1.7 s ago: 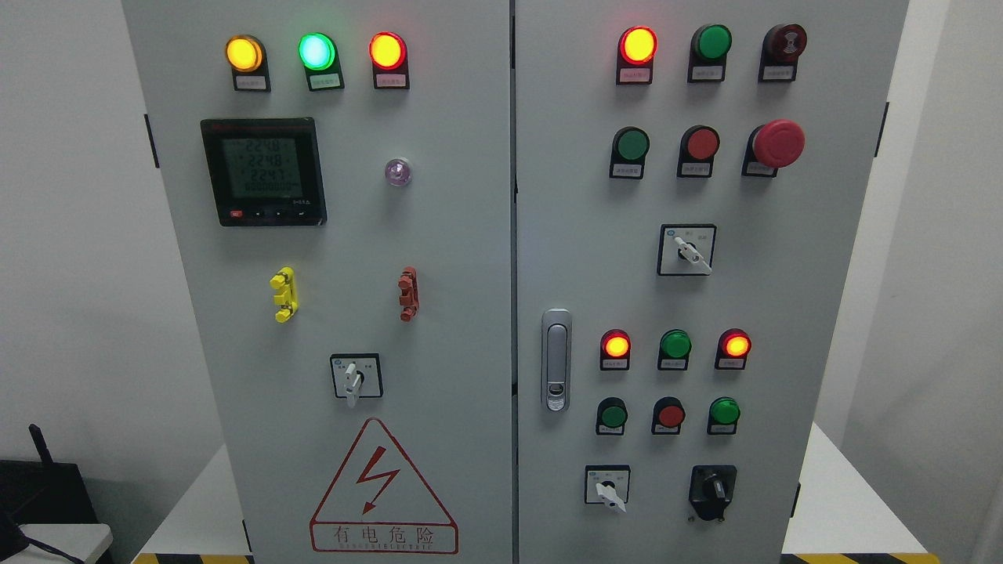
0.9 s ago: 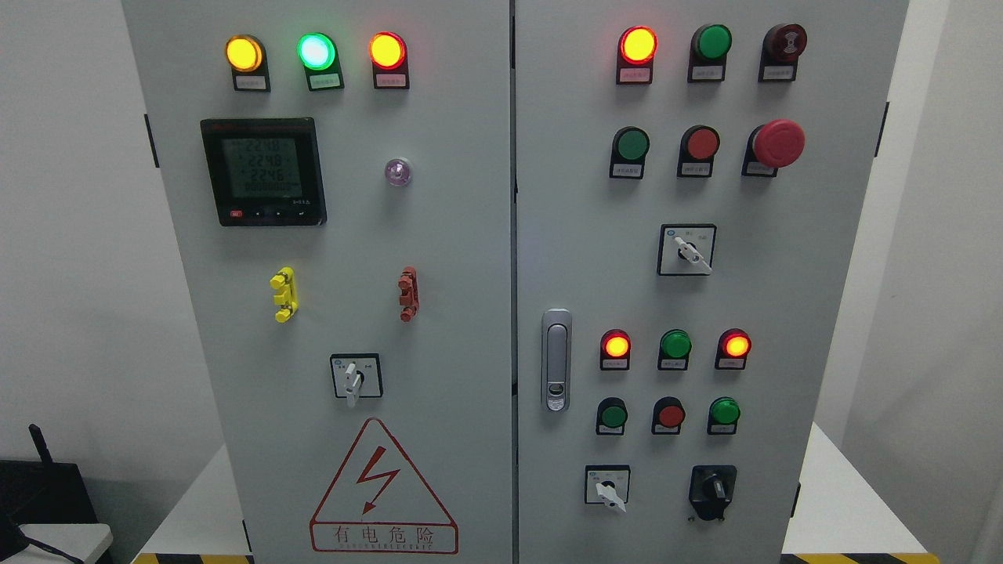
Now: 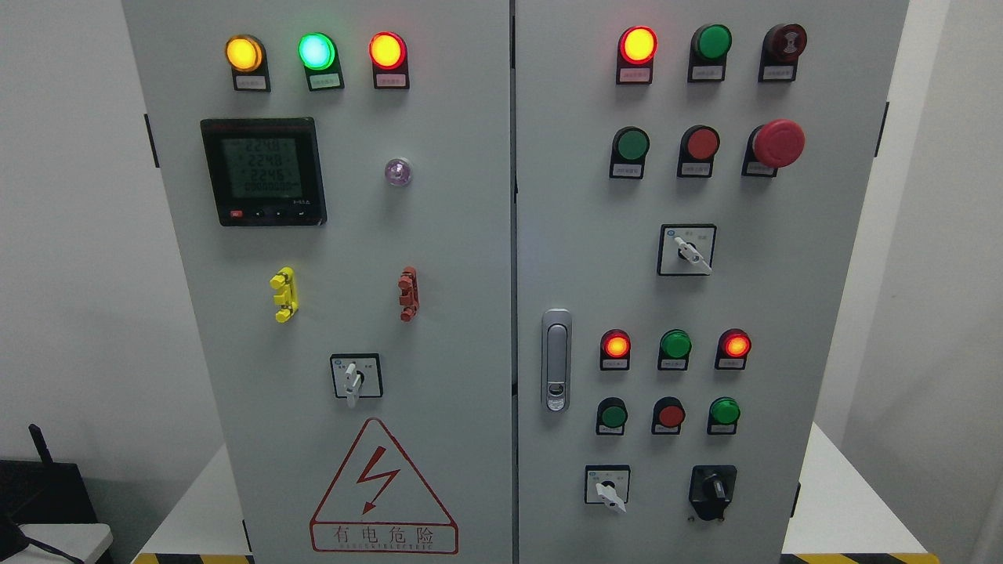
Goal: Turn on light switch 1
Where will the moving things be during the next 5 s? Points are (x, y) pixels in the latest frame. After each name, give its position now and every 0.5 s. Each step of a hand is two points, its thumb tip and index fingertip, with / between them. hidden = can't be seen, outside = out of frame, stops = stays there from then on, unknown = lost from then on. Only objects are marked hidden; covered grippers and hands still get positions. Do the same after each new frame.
left robot hand: outside outside outside outside outside outside (212, 555)/(220, 526) (272, 517)/(280, 512) (329, 486)/(318, 493) (350, 464)/(339, 475) (354, 438)/(343, 453)

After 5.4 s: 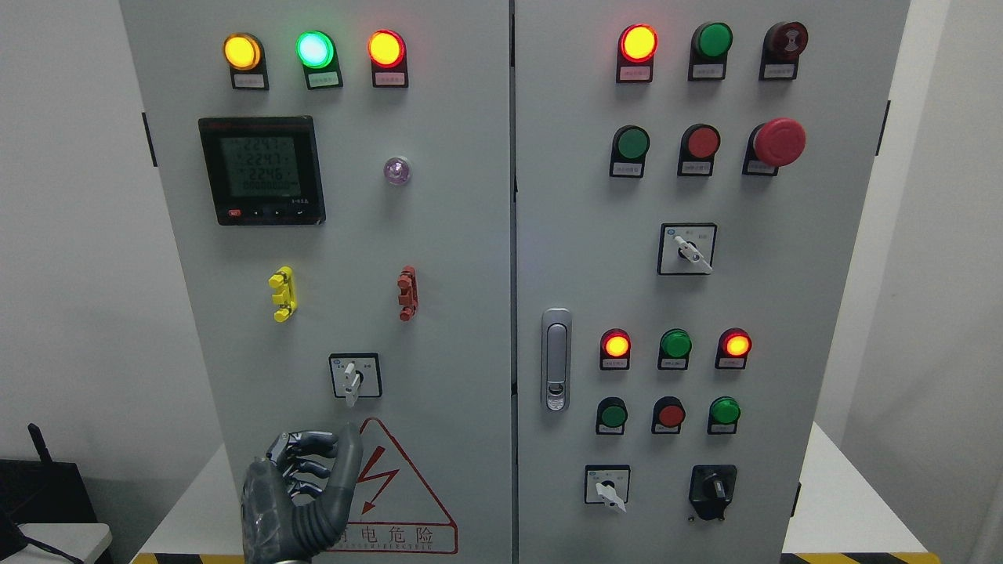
left robot hand: (351, 420)/(340, 439) (350, 408)/(337, 425) (350, 396)/(336, 412) (354, 390)/(339, 404) (356, 386)/(342, 400) (358, 383)/(343, 397) (359, 378)/(343, 393) (360, 376)/(344, 393) stops

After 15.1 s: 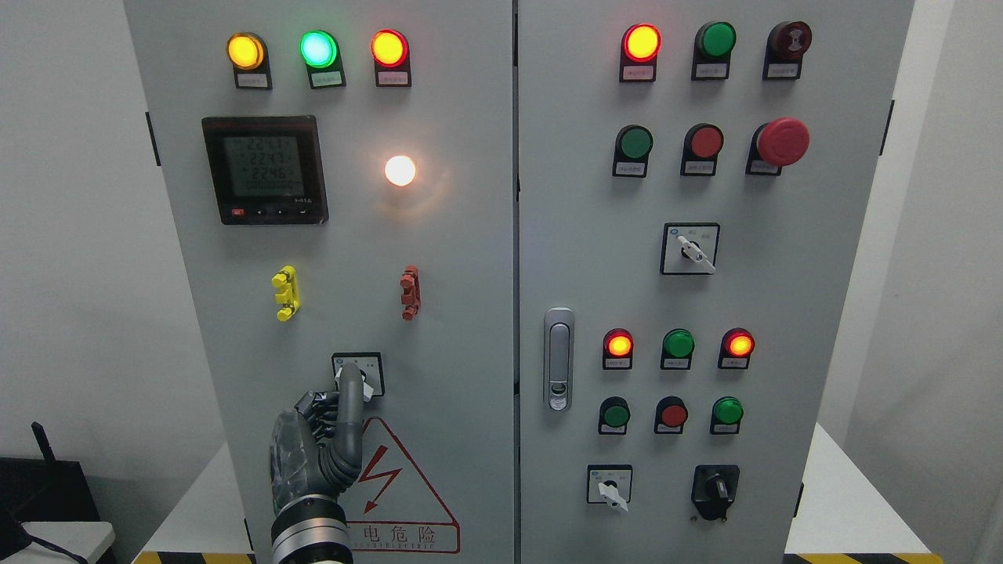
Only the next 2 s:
left robot hand: (349, 365)/(335, 395) (357, 396)/(341, 424) (362, 415)/(345, 442) outside outside

